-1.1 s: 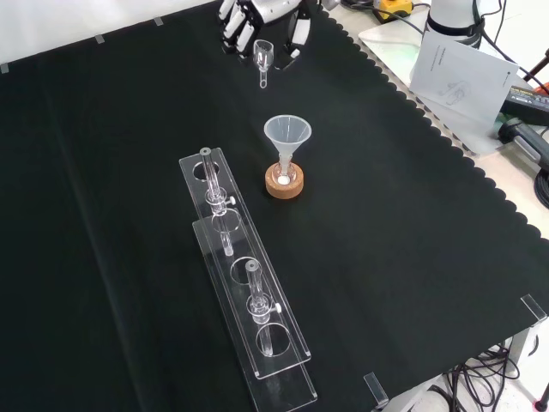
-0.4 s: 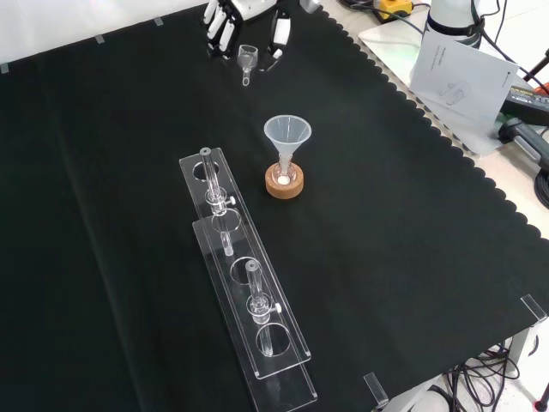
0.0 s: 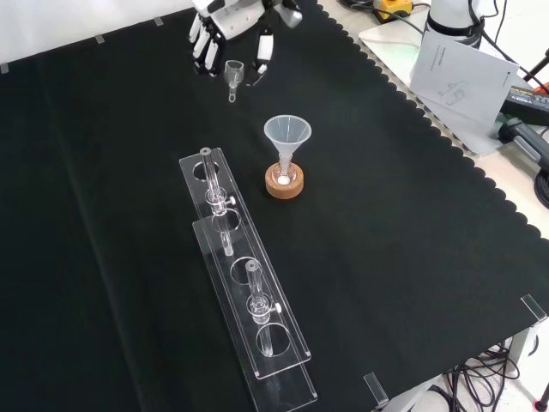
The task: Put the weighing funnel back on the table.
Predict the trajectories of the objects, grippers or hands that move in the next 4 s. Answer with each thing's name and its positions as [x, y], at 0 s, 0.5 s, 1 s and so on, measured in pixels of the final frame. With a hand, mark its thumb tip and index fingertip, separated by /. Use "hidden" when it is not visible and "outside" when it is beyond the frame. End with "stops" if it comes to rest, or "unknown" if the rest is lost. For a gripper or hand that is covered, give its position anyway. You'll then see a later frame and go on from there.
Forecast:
glass weighing funnel: [233, 78] [218, 104] [212, 128] [210, 145] [208, 159] [205, 161] stops
five-fingered robot hand: [249, 84]/[214, 75] [233, 110]/[199, 104] [227, 133]/[194, 130] [226, 150]/[191, 148] [224, 163]/[188, 161] [223, 164]/[186, 163] [224, 163]/[182, 165] [230, 157]/[171, 163] [227, 140]/[167, 142]

